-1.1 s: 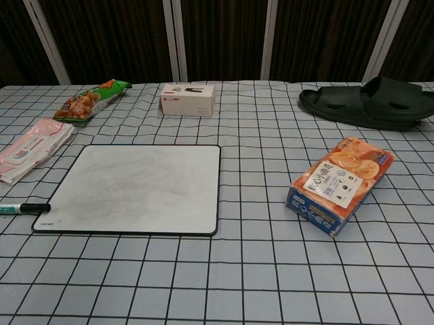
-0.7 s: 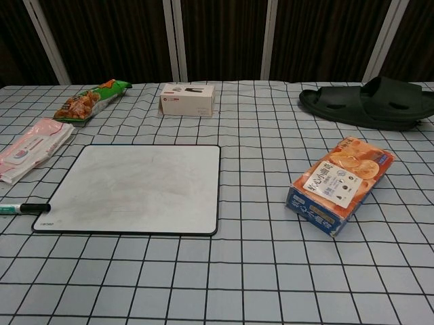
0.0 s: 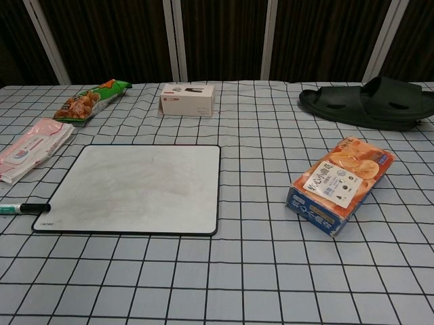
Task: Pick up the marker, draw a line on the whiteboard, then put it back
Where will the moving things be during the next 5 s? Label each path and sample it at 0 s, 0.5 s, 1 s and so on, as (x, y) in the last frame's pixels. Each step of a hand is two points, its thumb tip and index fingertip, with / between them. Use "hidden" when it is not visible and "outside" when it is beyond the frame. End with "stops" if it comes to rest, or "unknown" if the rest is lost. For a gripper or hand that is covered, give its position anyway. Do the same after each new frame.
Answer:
green marker with black cap: (5, 209) (5, 209) (6, 208) (7, 206) (7, 206) (8, 205) (25, 185) (81, 114) (130, 102) (152, 123) (165, 137)
robot hand with orange thumb: outside (0, 209)/(0, 191) (15, 209)/(20, 194) (25, 209)/(35, 194) (21, 209)/(27, 198) (24, 209)/(29, 199) (44, 184)/(47, 172) (91, 106)/(88, 94) (135, 92)/(131, 80) (157, 114)/(153, 103) (171, 128)/(166, 116)

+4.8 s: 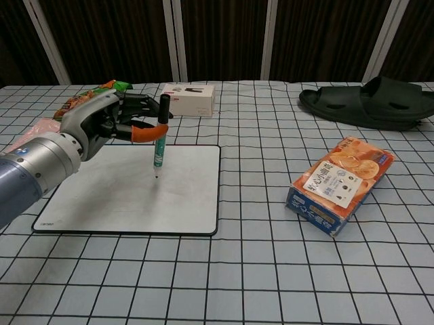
green marker with black cap: (161, 136) (173, 138) (167, 142) (145, 127) (137, 125) (149, 137) (152, 141) (144, 147) (124, 142) (94, 131) (66, 177)
robot hand with orange thumb: (167, 128)/(162, 116) (180, 129)/(174, 117) (175, 134)/(170, 121) (151, 119)/(147, 107) (142, 116)/(138, 104) (156, 127)/(151, 116) (159, 132)/(155, 120) (153, 138)/(149, 125) (131, 133)/(126, 121) (101, 124)/(98, 111) (79, 178)/(85, 162)

